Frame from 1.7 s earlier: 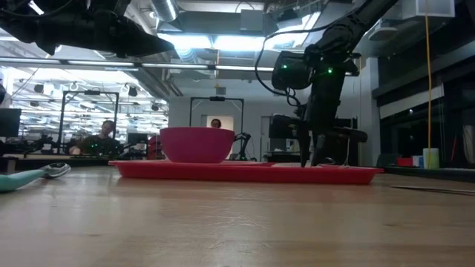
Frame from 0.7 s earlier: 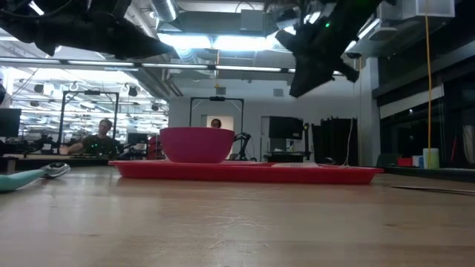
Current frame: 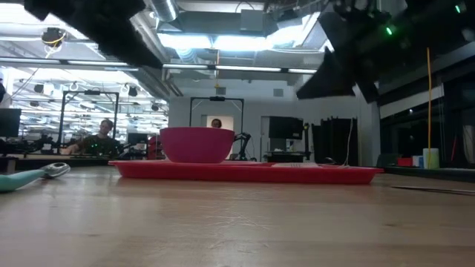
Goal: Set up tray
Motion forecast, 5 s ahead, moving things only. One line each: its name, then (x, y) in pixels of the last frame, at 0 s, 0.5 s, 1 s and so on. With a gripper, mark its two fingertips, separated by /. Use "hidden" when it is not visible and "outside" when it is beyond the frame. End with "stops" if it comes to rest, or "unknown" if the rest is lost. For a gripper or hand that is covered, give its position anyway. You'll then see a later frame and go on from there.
robot's left gripper: (161, 67)/(161, 67) (143, 78)/(143, 77) (120, 91)/(118, 88) (106, 98)/(103, 92) (96, 109)/(97, 102) (84, 127)/(81, 122) (51, 154)/(48, 149) (59, 165)/(56, 161) (52, 174)/(48, 170) (51, 176)/(45, 172) (54, 176)/(52, 174)
robot's right gripper: (296, 92)/(296, 93) (292, 85)/(292, 85) (290, 83)/(290, 83) (288, 85)/(289, 85) (285, 87)/(286, 87) stops

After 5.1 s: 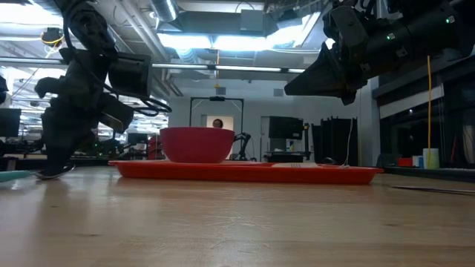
spoon with teal handle: (28, 174) (26, 168) (43, 133) (113, 104) (194, 75) (219, 69) (232, 72) (238, 70) stops
robot's left gripper: (55, 174)/(54, 173) (69, 162)/(69, 162) (94, 121)/(94, 121) (148, 73)/(148, 73) (196, 38)/(196, 38) (207, 29)/(207, 29) (215, 28)/(215, 28) (226, 30)/(226, 30) (224, 30)/(224, 30) (221, 35)/(221, 35) (225, 41)/(225, 41)
robot's right gripper: (284, 89)/(285, 89) (284, 89)/(285, 89) (284, 89)/(285, 89) (284, 89)/(285, 89) (284, 88)/(284, 88) (265, 42)/(265, 43) (260, 37)/(260, 38) (267, 51)/(267, 51) (253, 56)/(254, 56) (251, 53)/(258, 55) (238, 64)/(249, 62)

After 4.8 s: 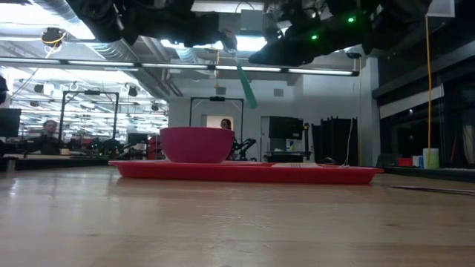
spoon with teal handle: (240, 70) (242, 72) (243, 74) (245, 73) (246, 71) (247, 70) (247, 70) (246, 70) (246, 68) (250, 64) (252, 62)
robot's left gripper: (223, 36)/(223, 36) (225, 44)/(225, 44) (226, 40)/(226, 40) (225, 39)/(225, 39) (224, 37)/(224, 37) (224, 37)/(224, 37) (223, 37)/(223, 37) (223, 37)/(223, 37) (226, 35)/(226, 35) (231, 29)/(231, 29) (232, 26)/(232, 26)
robot's right gripper: (250, 58)/(259, 59) (236, 75)/(248, 70) (236, 79)/(248, 74) (236, 77)/(249, 72) (239, 77)/(251, 73) (243, 79)/(256, 73) (243, 78)/(254, 73) (244, 75)/(247, 74) (243, 74)/(247, 73) (249, 71)/(253, 69) (251, 66)/(255, 64)

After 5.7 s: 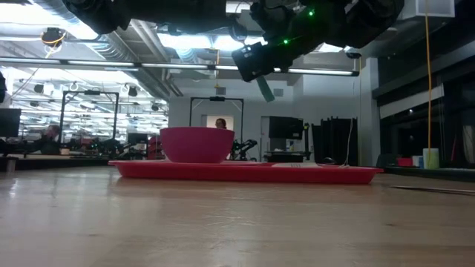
spoon with teal handle: (252, 61) (251, 59) (252, 55) (255, 42) (256, 25) (258, 7) (262, 30) (265, 65) (281, 101) (283, 122) (284, 142)
robot's left gripper: (230, 23)/(230, 23) (225, 26)/(232, 25) (215, 16)/(225, 14) (186, 10)/(190, 7) (169, 11)/(170, 9) (167, 12)/(167, 10) (167, 13)/(167, 10) (167, 14)/(167, 12) (167, 22)/(167, 20) (167, 22)/(167, 20) (167, 18)/(167, 16)
robot's right gripper: (250, 65)/(254, 63) (249, 64)/(253, 62) (250, 63)/(254, 61) (254, 46)/(259, 45) (253, 16)/(258, 15) outside (259, 29)/(263, 30) (259, 64)/(264, 66) (278, 100)/(283, 101) (284, 130)/(290, 132) (284, 151)/(289, 153)

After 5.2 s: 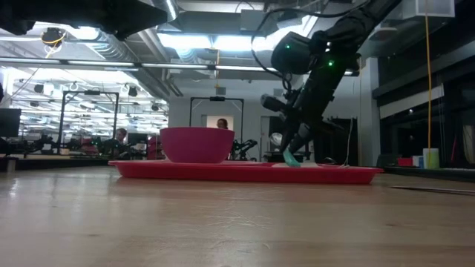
spoon with teal handle: (285, 151) (285, 155) (285, 160) stops
robot's right gripper: (281, 151)/(286, 153) (287, 156)/(291, 158) (285, 161)/(290, 163) (284, 166)/(289, 168) stops

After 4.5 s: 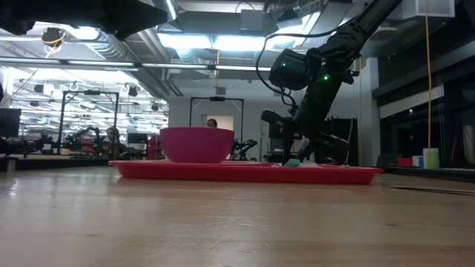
robot's left gripper: (167, 18)/(167, 16) (167, 18)/(167, 16) (167, 18)/(167, 16) (167, 18)/(167, 16) (167, 18)/(167, 16) (167, 30)/(166, 28) stops
robot's right gripper: (283, 164)/(290, 167) (283, 164)/(290, 167) (281, 163)/(292, 168) (278, 154)/(290, 159) (278, 95)/(287, 102) (302, 69)/(307, 73) (352, 71)/(354, 76) (447, 59)/(446, 60) outside outside outside

